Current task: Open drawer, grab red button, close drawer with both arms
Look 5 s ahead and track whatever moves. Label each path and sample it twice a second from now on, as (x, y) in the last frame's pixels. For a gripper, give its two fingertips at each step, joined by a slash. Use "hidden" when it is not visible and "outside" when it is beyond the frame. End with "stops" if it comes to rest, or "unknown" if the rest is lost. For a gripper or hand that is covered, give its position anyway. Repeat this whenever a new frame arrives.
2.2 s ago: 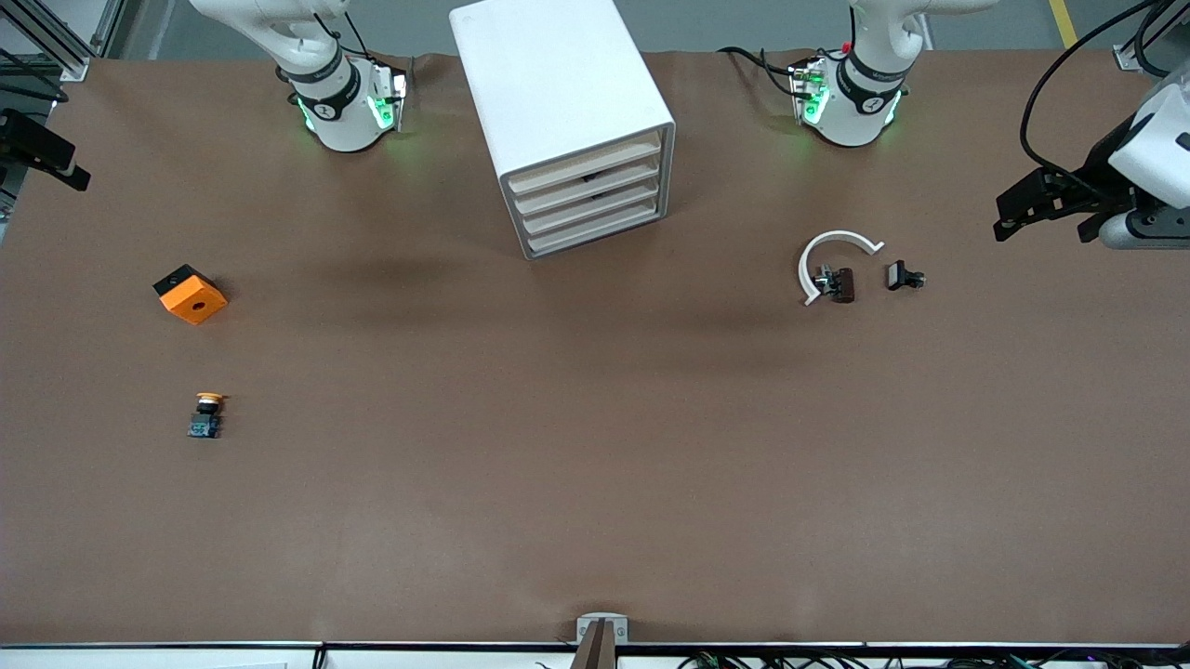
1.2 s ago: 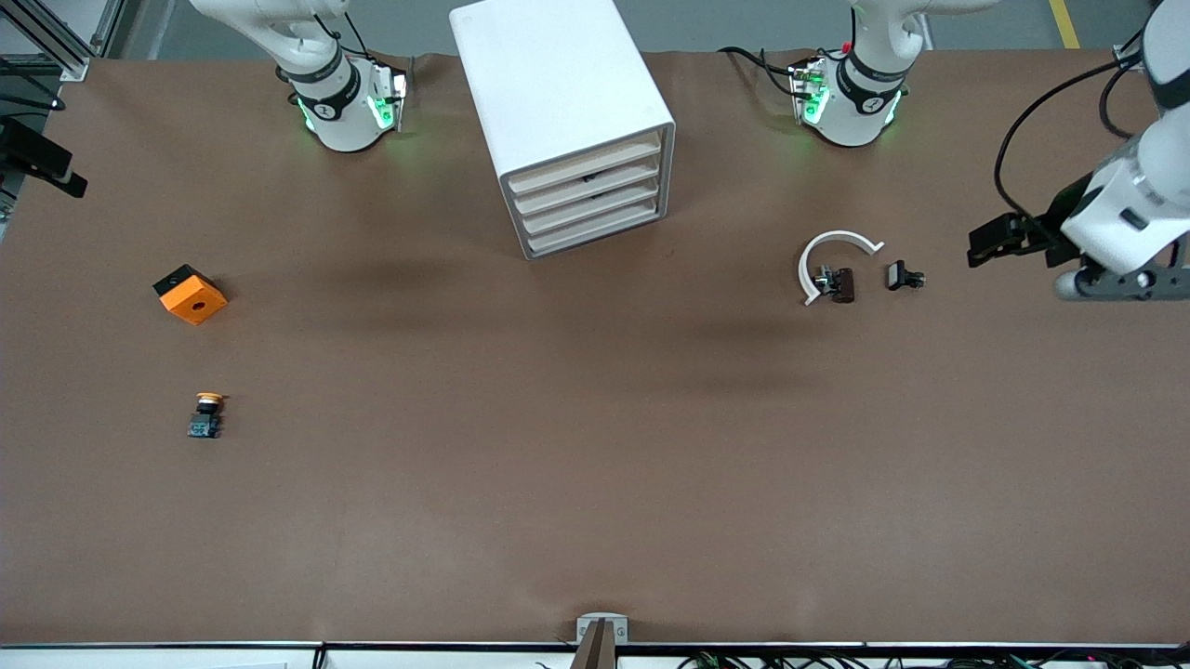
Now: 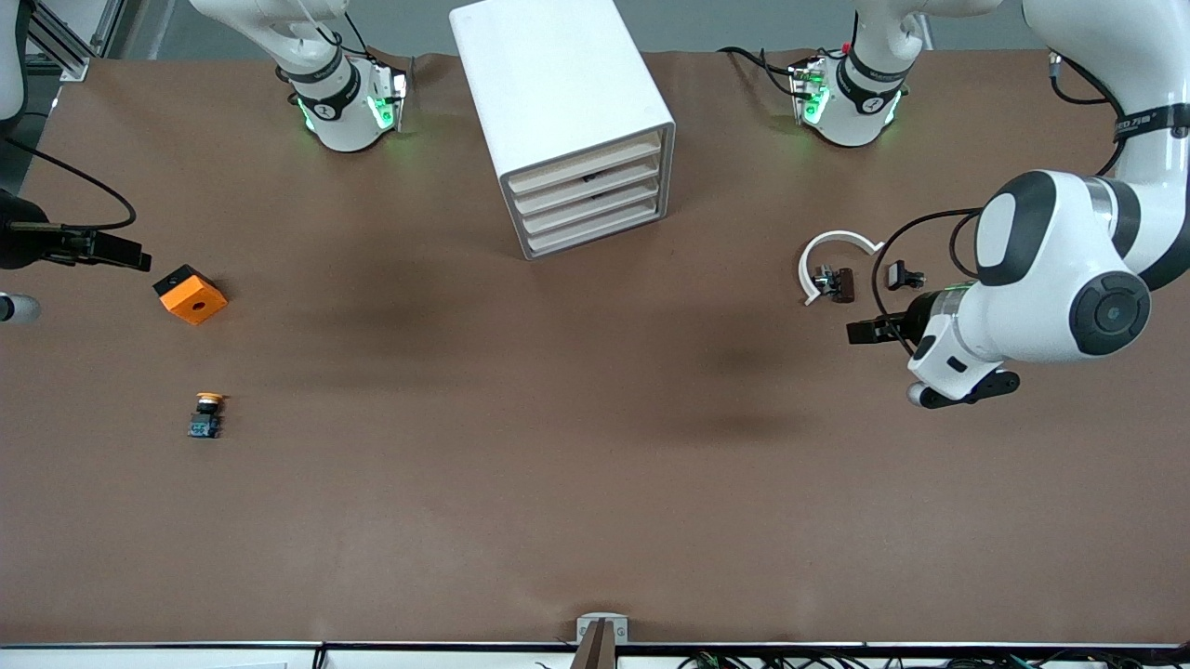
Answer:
robot's left gripper: (853, 331)/(910, 320) (798, 328)/(844, 295) (742, 330)/(772, 280) (700, 307)/(717, 256) (682, 282)/(690, 241) (655, 236)/(662, 201) (650, 205)/(653, 187) (645, 190)/(648, 174) (635, 170)/(637, 155) (635, 158)/(636, 148) (636, 154)/(636, 152)
robot's right gripper: (77, 258)/(146, 263) (77, 257)/(146, 263) (70, 255)/(138, 262) (71, 255)/(139, 261) (72, 255)/(140, 261) (72, 255)/(140, 261) (73, 255)/(141, 261) (73, 255)/(141, 261) (73, 255)/(141, 261) (77, 255)/(145, 262) (184, 252)/(247, 269)

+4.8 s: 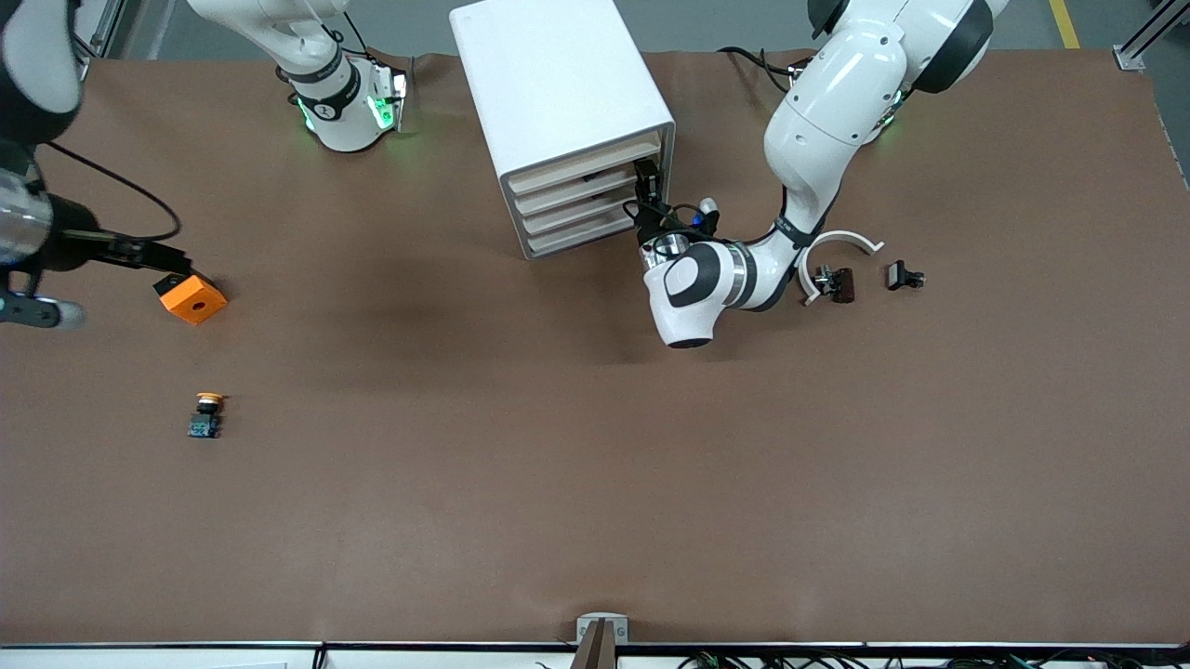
white drawer: (569, 138) (574, 151) (580, 164) (596, 200) (605, 221) stops
red push button with black base: hidden hidden (610, 195) (623, 223) (633, 243) stops
robot's left gripper: (636, 155)/(636, 151) (636, 158)/(636, 156) (643, 187)/(643, 183) (658, 224)/(659, 220) (670, 247)/(671, 241) (670, 258)/(673, 233) (674, 277)/(682, 243) (681, 306)/(701, 262) (691, 331)/(722, 285) (683, 339)/(724, 300) (675, 359)/(722, 327)
robot's right gripper: (125, 254)/(192, 267) (245, 251)/(305, 274) (352, 242)/(407, 274) (453, 230)/(502, 266) (526, 220)/(570, 257) (569, 225)/(609, 262) (582, 234)/(621, 270) (596, 240)/(634, 274) (604, 240)/(642, 274) stops

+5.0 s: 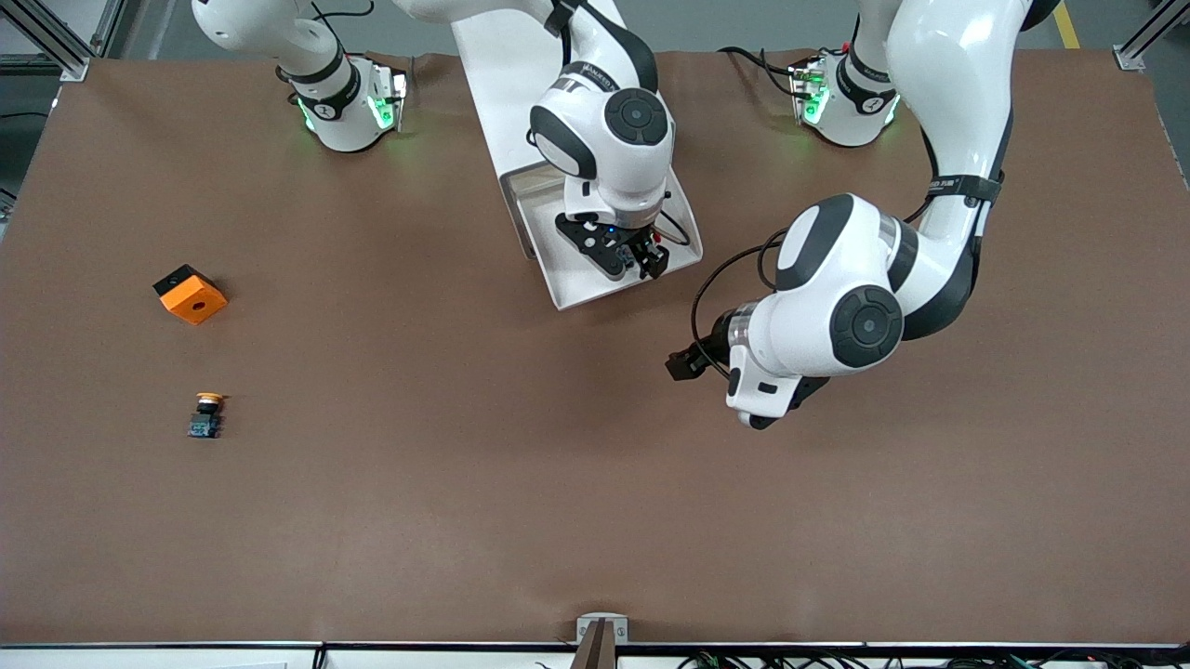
white drawer: (606, 223) (606, 223) (606, 223) (606, 223) (606, 223) (606, 222) (603, 215) (593, 192) (582, 168) (571, 142) (569, 138)
red push button with black base: (634, 245) (634, 248) (607, 261) (463, 314) (329, 379) (281, 412) (271, 419) stops
robot's left gripper: (675, 360)/(722, 328) (676, 383)/(725, 354) (664, 385)/(712, 358) (647, 374)/(696, 351) (624, 355)/(673, 336) (606, 329)/(655, 313) (593, 299)/(643, 287) (576, 278)/(626, 267) (562, 251)/(610, 238) (550, 231)/(598, 218) (544, 221)/(591, 206)
robot's right gripper: (607, 242)/(642, 272) (617, 252)/(633, 267) (593, 262)/(612, 277) (441, 326)/(466, 337) (309, 399)/(336, 402) (266, 431)/(290, 432) (257, 438)/(280, 438) (247, 434)/(269, 434) (242, 431)/(264, 431) (248, 427)/(269, 426) (229, 429)/(277, 427)

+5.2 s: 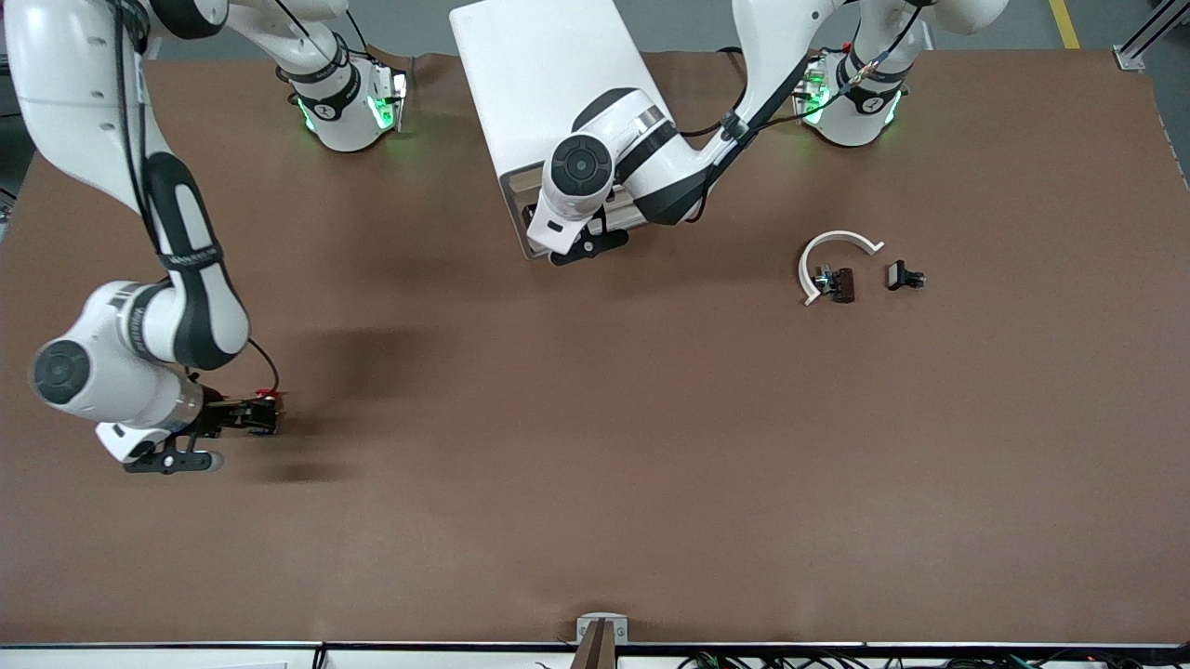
robot's left gripper: (542, 218)/(589, 203) (540, 216)/(587, 199) (543, 224)/(589, 207) (574, 268)/(622, 246) (644, 283)/(697, 263) (691, 285)/(749, 270) (739, 281)/(800, 269) (797, 260)/(862, 256) (868, 231)/(937, 233) (948, 188)/(1018, 194) (971, 208)/(1043, 213)
robot's right gripper: (218, 426)/(268, 424) (149, 377)/(208, 373) (80, 346)/(148, 344) (28, 337)/(101, 337) outside/(65, 264) outside/(58, 202) outside/(69, 196) outside/(66, 192) outside/(61, 189) outside/(56, 192) outside/(49, 195)

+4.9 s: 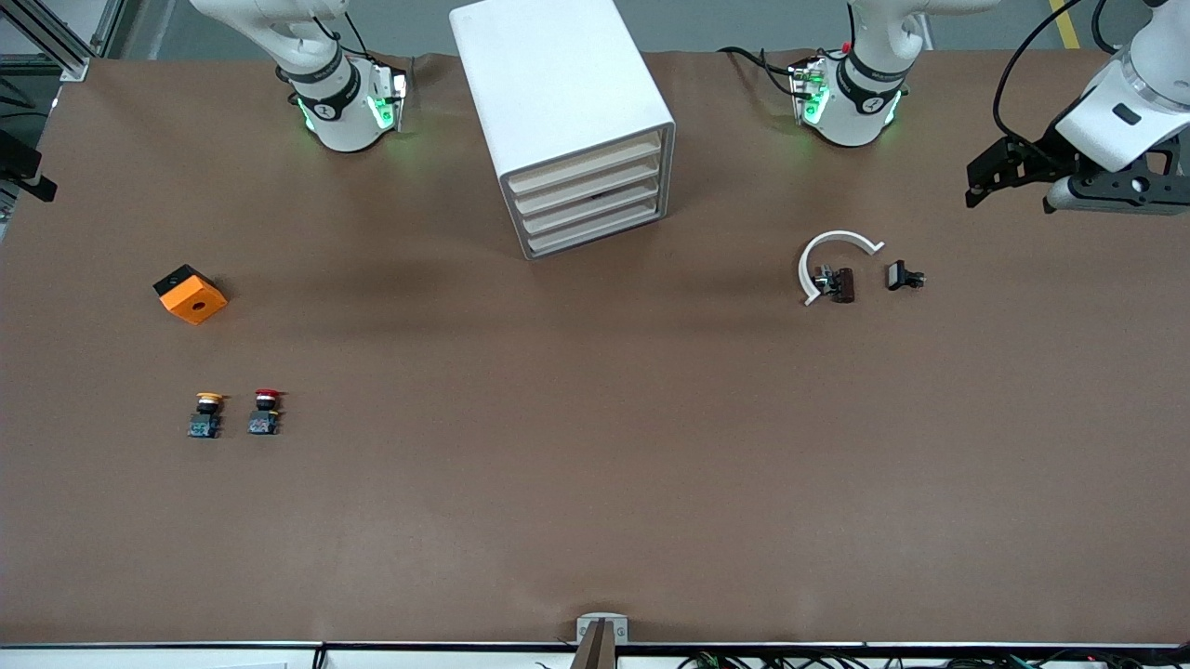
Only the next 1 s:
robot's left gripper: (970, 203)/(1041, 208) (992, 249)/(1069, 254) (994, 243)/(1071, 249)

